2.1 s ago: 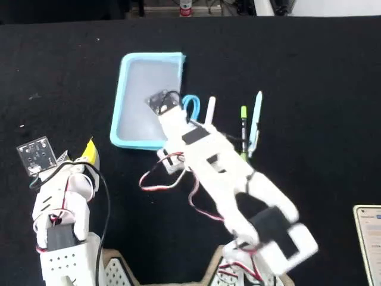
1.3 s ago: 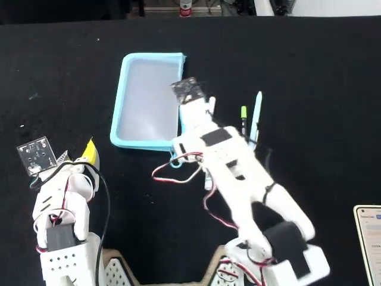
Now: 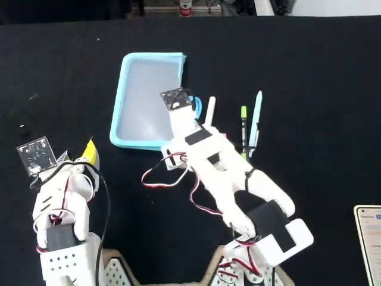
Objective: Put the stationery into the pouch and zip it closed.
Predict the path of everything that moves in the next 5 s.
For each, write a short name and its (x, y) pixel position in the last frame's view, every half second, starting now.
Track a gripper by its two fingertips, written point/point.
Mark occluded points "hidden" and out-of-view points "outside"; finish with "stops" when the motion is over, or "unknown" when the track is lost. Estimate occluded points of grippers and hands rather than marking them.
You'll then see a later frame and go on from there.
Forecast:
blue-edged mesh zipper pouch: (148, 101) (150, 107) (152, 112) (154, 118) (156, 123) (156, 123) (156, 123) (156, 123) (156, 123) (158, 122) (160, 121)
left gripper: (92, 138)/(67, 150) (92, 138)/(67, 150) (92, 138)/(67, 150) (92, 138)/(67, 150) (92, 138)/(67, 150) (92, 138)/(67, 150) (89, 139)/(67, 150) (96, 141)/(74, 150) (112, 144)/(86, 151) stops
right gripper: (183, 138)/(192, 133) (185, 143)/(193, 138) (186, 147)/(193, 143) (188, 150)/(194, 146) (190, 145)/(198, 140) (193, 151)/(204, 145) (194, 150)/(204, 144) (194, 150)/(205, 144) (191, 152)/(201, 146) (183, 154)/(193, 148) (178, 161)/(186, 153)

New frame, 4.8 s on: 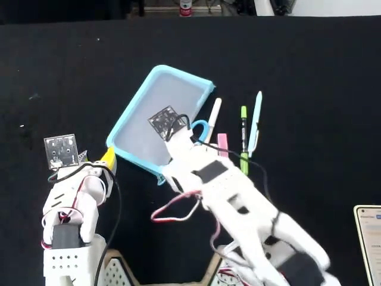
left gripper: (113, 145)/(87, 151) (113, 145)/(87, 151) (85, 139)/(62, 152) (68, 136)/(46, 153) (68, 136)/(46, 153) (68, 136)/(46, 153) (67, 136)/(45, 153) (70, 135)/(48, 152) stops
right gripper: (178, 154)/(187, 148) (177, 172)/(186, 162) (176, 173)/(181, 161) (173, 173)/(175, 160) (170, 172)/(172, 160) (170, 173)/(172, 163) (165, 167)/(166, 158) (167, 166)/(169, 158) (164, 172)/(168, 161) (166, 173)/(168, 162) (155, 181)/(157, 170)

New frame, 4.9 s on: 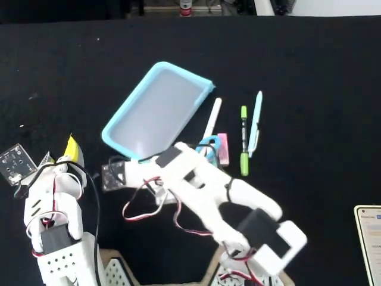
blue-edged mesh zipper pouch: (158, 117) (158, 117) (158, 116) (158, 116) (158, 116) (161, 107) (160, 109) (160, 112) (160, 122) (161, 122) (161, 119)
left gripper: (71, 135)/(49, 151) (71, 135)/(49, 151) (71, 135)/(49, 151) (71, 135)/(49, 151) (71, 135)/(49, 151) (71, 135)/(49, 151) (62, 121)/(36, 138) (58, 110)/(30, 126) (84, 104)/(53, 115) (115, 107)/(83, 108) (144, 128)/(116, 122)
right gripper: (155, 184)/(157, 172) (154, 172)/(159, 162) (155, 166)/(160, 158) (157, 167)/(160, 162) (158, 161)/(160, 157) (155, 139)/(157, 136) (149, 130)/(151, 127) (145, 124)/(147, 120) (149, 125)/(151, 121) (150, 122)/(153, 118) (150, 110)/(153, 106)

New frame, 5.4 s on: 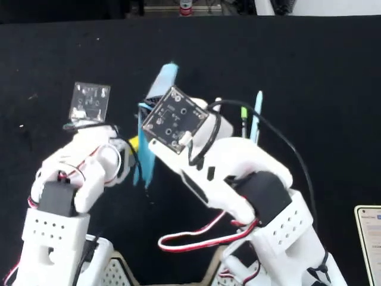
blue-edged mesh zipper pouch: (156, 123) (155, 130) (164, 136) (168, 141) (170, 145) (169, 143) (169, 140) (168, 142) (162, 142) stops
left gripper: (143, 135)/(112, 127) (139, 146)/(107, 138) (131, 139)/(97, 135) (113, 126)/(76, 127) (124, 126)/(89, 124) (139, 147)/(108, 139) (146, 161)/(121, 150) (149, 163)/(124, 151) (149, 161)/(122, 149) (130, 141)/(89, 132) (128, 133)/(85, 124)
right gripper: (141, 106)/(144, 101) (134, 102)/(138, 97) (138, 111)/(142, 106) (144, 123)/(148, 118) (152, 141)/(156, 135) (148, 134)/(152, 128) (145, 131)/(151, 118) (152, 148)/(162, 126) (149, 148)/(158, 126) stops

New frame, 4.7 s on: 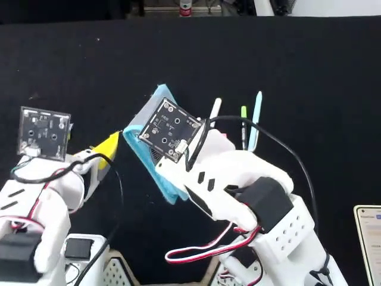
blue-edged mesh zipper pouch: (161, 142) (160, 142) (164, 138) (134, 151) (121, 156) (121, 156) (121, 156) (133, 155) (152, 154) (171, 152) (171, 152)
left gripper: (120, 131)/(73, 124) (133, 135)/(94, 124) (136, 122)/(106, 110) (116, 131)/(96, 123) (78, 148)/(64, 143) (43, 168)/(30, 166) (23, 181)/(11, 178) (30, 181)/(18, 178) (55, 176)/(39, 172) (80, 170)/(61, 166) (77, 185)/(59, 182)
right gripper: (148, 148)/(158, 126) (148, 148)/(157, 126) (148, 148)/(157, 126) (158, 149)/(168, 128) (151, 164)/(163, 143) (125, 170)/(137, 152) (107, 166)/(118, 150) (126, 164)/(134, 153) (163, 165)/(169, 157) (200, 165)/(204, 161) (170, 183)/(177, 171)

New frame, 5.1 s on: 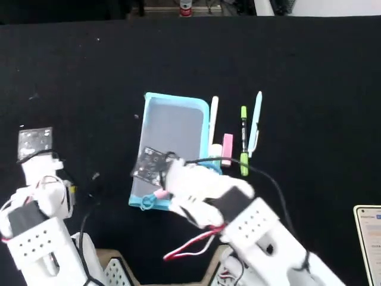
blue-edged mesh zipper pouch: (171, 152) (171, 152) (172, 151) (178, 139) (181, 132) (182, 131) (182, 130) (184, 132) (183, 130) (180, 129) (175, 125)
white pen: (212, 130) (212, 130) (212, 130) (215, 127) (217, 126) (217, 126) (217, 126) (219, 125) (218, 125) (216, 125) (213, 125)
left gripper: (75, 188)/(58, 186) (74, 191)/(58, 189) (75, 191)/(58, 188) (85, 177)/(66, 173) (125, 173)/(104, 162) (140, 167)/(116, 155) (146, 162)/(117, 150) (154, 168)/(123, 152) (162, 170)/(134, 154) (159, 167)/(139, 152) (152, 161)/(142, 150)
right gripper: (163, 187)/(169, 173) (154, 195)/(157, 183) (155, 190)/(156, 185) (158, 169)/(160, 165) (159, 160)/(161, 156) (160, 159)/(161, 154) (160, 159)/(161, 154) (160, 159)/(161, 154) (160, 159)/(161, 154) (160, 159)/(162, 155) (162, 167)/(166, 156)

